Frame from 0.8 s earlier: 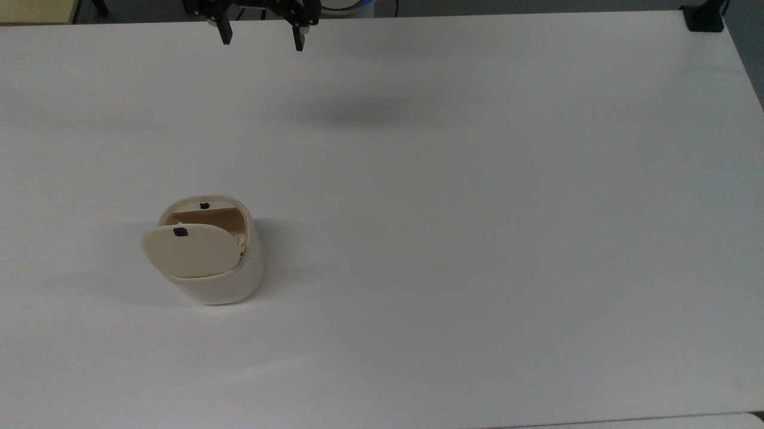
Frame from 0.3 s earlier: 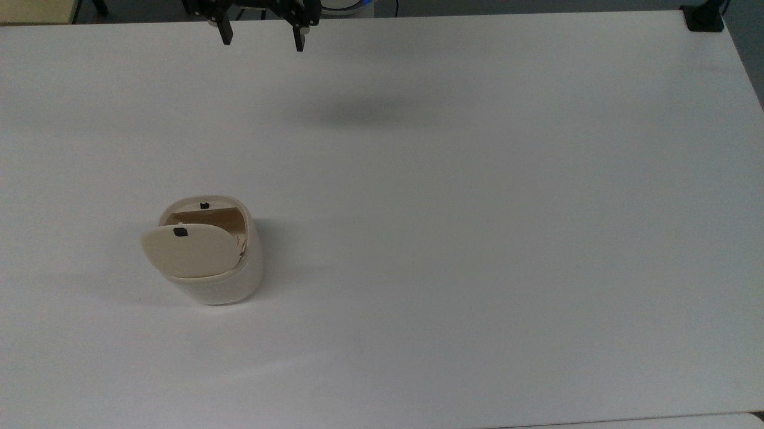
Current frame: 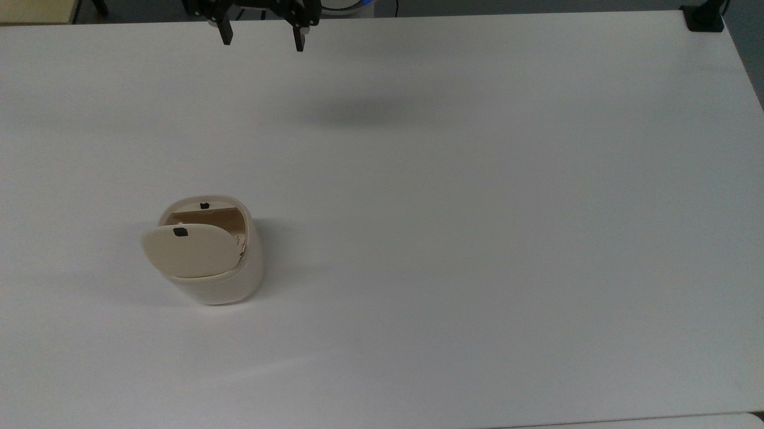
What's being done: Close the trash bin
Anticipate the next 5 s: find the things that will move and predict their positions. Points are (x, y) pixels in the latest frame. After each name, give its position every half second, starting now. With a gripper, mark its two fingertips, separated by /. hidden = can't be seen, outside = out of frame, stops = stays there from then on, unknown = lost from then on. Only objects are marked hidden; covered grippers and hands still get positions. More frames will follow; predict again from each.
gripper: (233, 43)/(299, 48) (233, 42)/(298, 49) (236, 51)/(294, 69) (232, 80)/(274, 113) (187, 145)/(208, 179) (161, 218)/(158, 229) (166, 243)/(166, 244) (173, 249)/(173, 249) (179, 250)/(179, 251) (180, 234)/(180, 234) (188, 219)/(189, 219)

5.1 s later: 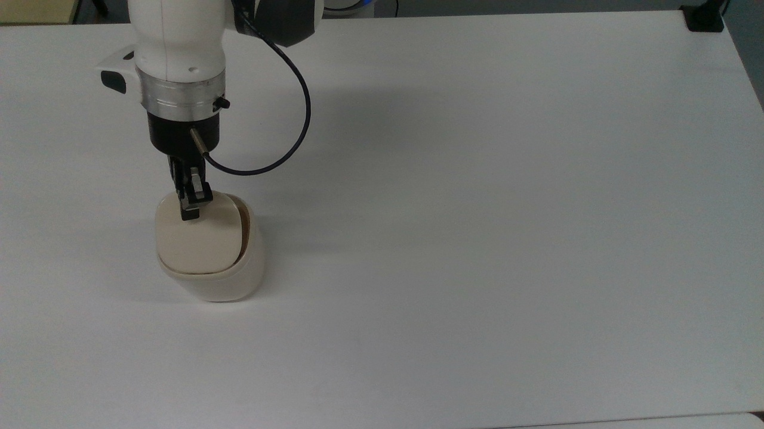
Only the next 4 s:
gripper: (191, 218)/(191, 218) (201, 217)/(201, 217) (207, 216)/(207, 217) (208, 216)/(208, 216) (205, 212)/(206, 213) (211, 134)/(211, 135) (249, 33)/(277, 51) (245, 15)/(312, 23) (245, 27)/(313, 30)

